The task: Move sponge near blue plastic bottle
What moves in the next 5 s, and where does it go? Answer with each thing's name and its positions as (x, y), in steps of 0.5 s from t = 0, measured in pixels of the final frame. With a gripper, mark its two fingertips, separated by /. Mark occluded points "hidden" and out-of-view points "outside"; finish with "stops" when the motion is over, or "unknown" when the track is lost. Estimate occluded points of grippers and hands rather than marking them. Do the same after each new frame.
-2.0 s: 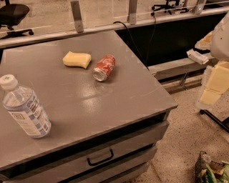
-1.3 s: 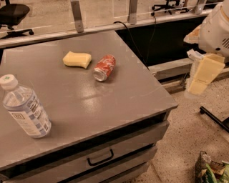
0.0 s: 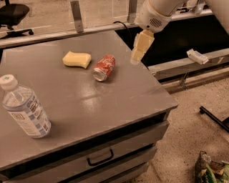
robot gripper with yellow fingers: (134, 63)/(136, 22) (133, 61)/(136, 22) (130, 58)/(136, 21) (126, 55)/(133, 21) (119, 55)/(127, 22) (112, 55)/(121, 23) (103, 54)/(112, 24) (97, 54)/(107, 25) (91, 55)/(100, 26) (85, 58)/(94, 29) (82, 62)/(90, 35)

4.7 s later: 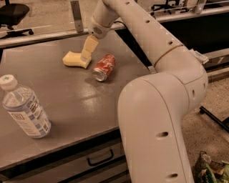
yellow sponge: (77, 60) (77, 60) (76, 59) (75, 59) (77, 57) (81, 49) (83, 44) (83, 43) (81, 45) (76, 51) (67, 63)
robot gripper with yellow fingers: (83, 60)/(93, 31) (82, 63)/(89, 37) (82, 65)/(86, 46) (82, 64)/(84, 54) (84, 61)/(87, 53) (89, 53)/(91, 45) (92, 49)/(94, 41) (93, 49)/(94, 40) (92, 51)/(93, 42) (88, 57)/(90, 47) (80, 69)/(82, 58)

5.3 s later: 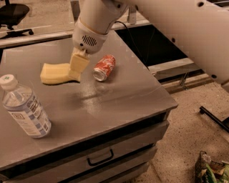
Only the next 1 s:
yellow sponge: (60, 74) (58, 79) (55, 84)
robot gripper with yellow fingers: (74, 79)/(76, 68) (72, 84)/(74, 73) (70, 89)/(72, 78)

